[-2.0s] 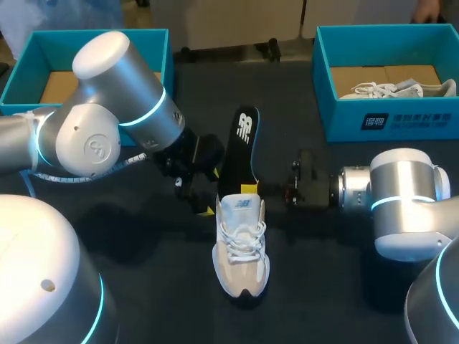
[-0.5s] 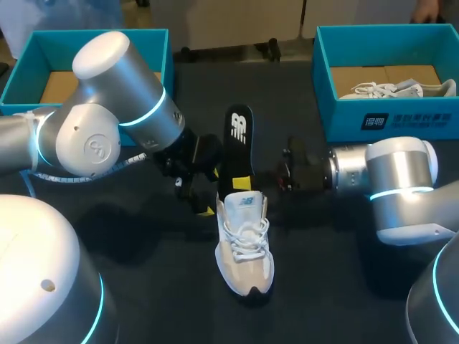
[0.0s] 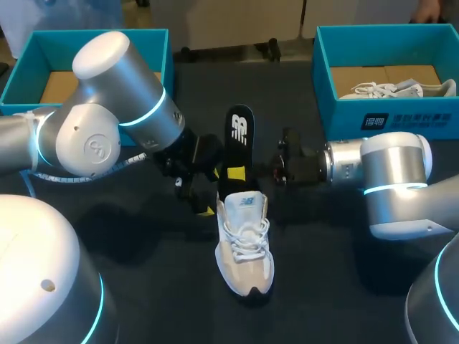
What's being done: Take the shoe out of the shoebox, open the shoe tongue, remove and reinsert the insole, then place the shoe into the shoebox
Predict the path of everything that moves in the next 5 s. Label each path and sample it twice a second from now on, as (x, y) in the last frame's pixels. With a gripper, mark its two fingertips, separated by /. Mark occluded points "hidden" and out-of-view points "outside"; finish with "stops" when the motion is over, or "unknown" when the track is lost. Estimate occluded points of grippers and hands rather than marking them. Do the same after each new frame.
black insole: (238, 168) (242, 184) (241, 187) (242, 192) (243, 199) (243, 202) (243, 203) (243, 204) (244, 216) stops
robot's right gripper: (227, 174)/(227, 173) (231, 189)/(231, 189) (230, 196)/(232, 193) (229, 183)/(231, 180) (235, 184)/(235, 184) (233, 194)/(233, 194) (233, 185)/(235, 182) (233, 177)/(233, 176) (236, 191)/(236, 190) (233, 190)/(234, 189) (233, 183)/(234, 182)

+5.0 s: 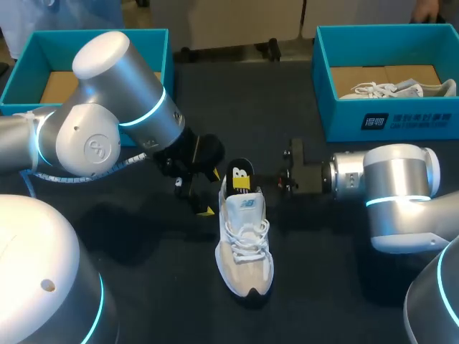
black insole: (243, 216) (244, 222) (243, 223) (243, 223) (244, 229) stops
robot's left gripper: (215, 182)/(211, 213) (215, 182)/(211, 213) (215, 182)/(211, 213) (215, 182)/(211, 213) (215, 182)/(211, 213) (215, 181)/(210, 212) (196, 170)/(190, 201) (179, 160)/(174, 190) (159, 135)/(150, 166) (151, 129)/(142, 161) (127, 110)/(105, 140)
robot's right gripper: (233, 183)/(234, 182) (235, 193)/(236, 193) (230, 193)/(233, 191) (233, 184)/(233, 184) (233, 196)/(234, 196) (229, 188)/(232, 185) (236, 175)/(238, 173) (254, 152)/(258, 152) (273, 132)/(277, 132) (279, 130)/(279, 130) (263, 134)/(263, 134)

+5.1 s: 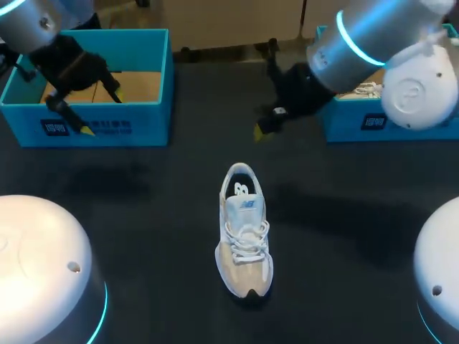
robot's left gripper: (118, 104)/(93, 133) (113, 98)/(86, 124) stops
robot's right gripper: (257, 137)/(257, 137) (246, 135)/(246, 135) (227, 155)/(227, 155) (235, 166)/(235, 166) (236, 191)/(236, 191) (242, 187)/(242, 187) (253, 197)/(253, 197) (247, 204)/(247, 204) (244, 198)/(244, 198) (240, 188)/(240, 188) (242, 190)/(242, 190)

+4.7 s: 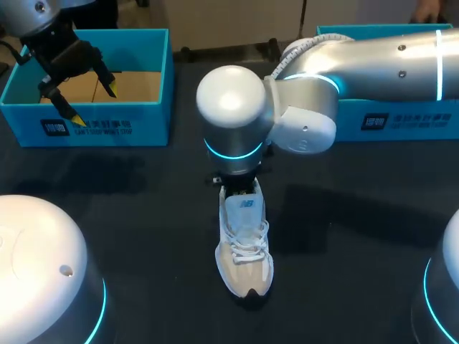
robot's right gripper: (239, 191)/(239, 191) (247, 189)/(247, 189) (244, 200)/(244, 200) (240, 201)/(240, 201) (239, 200)/(239, 200) (242, 199)/(252, 198) (228, 207)/(258, 205) (223, 208)/(262, 205) (222, 217)/(262, 216) (231, 227)/(259, 227) (238, 212)/(251, 211)

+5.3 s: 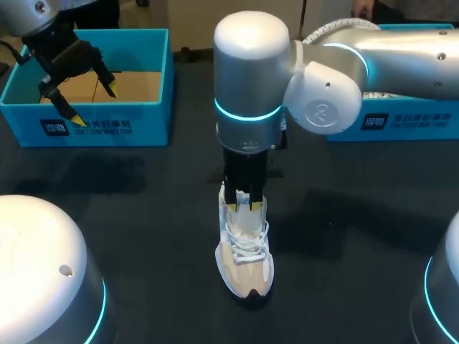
white sneaker: (245, 231) (245, 231) (245, 231) (245, 231) (245, 231) (245, 231) (245, 231) (244, 230) (238, 226) (269, 197) (288, 164)
black insole: hidden hidden (244, 231) (244, 231) (244, 231) (244, 231) (244, 231) (243, 230) (238, 225) (268, 195) (287, 162)
robot's right gripper: (236, 210)/(249, 209) (234, 206)/(247, 204) (227, 186)/(251, 172) (230, 186)/(246, 160) (234, 184)/(236, 155) (240, 189)/(239, 159) (242, 188)/(241, 160) (238, 185)/(238, 170) (235, 181)/(235, 177) (267, 144)/(267, 139) (280, 114)/(280, 109)

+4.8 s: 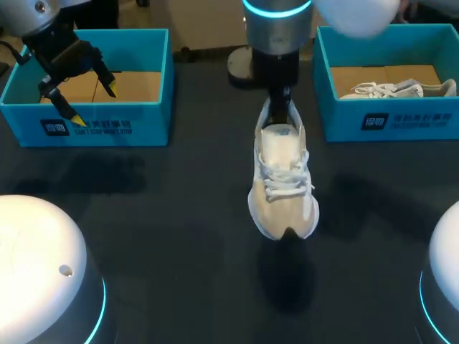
white sneaker: (283, 170) (296, 155) (332, 118) (354, 91) (373, 65) (396, 32) (400, 19) (425, 9) (424, 8) (407, 5) (399, 5)
black insole: (282, 168) (295, 154) (331, 116) (353, 90) hidden hidden hidden hidden hidden hidden hidden
robot's left gripper: (113, 98)/(85, 124) (102, 94)/(77, 120) (85, 80)/(76, 106) (65, 70)/(74, 91) (52, 75)/(78, 89) (28, 76)/(65, 78) (26, 84)/(65, 75) stops
robot's right gripper: (279, 118)/(278, 113) (283, 112)/(283, 107) (319, 67)/(319, 61) (342, 45)/(341, 40) (363, 27)/(362, 22) outside outside outside outside outside outside

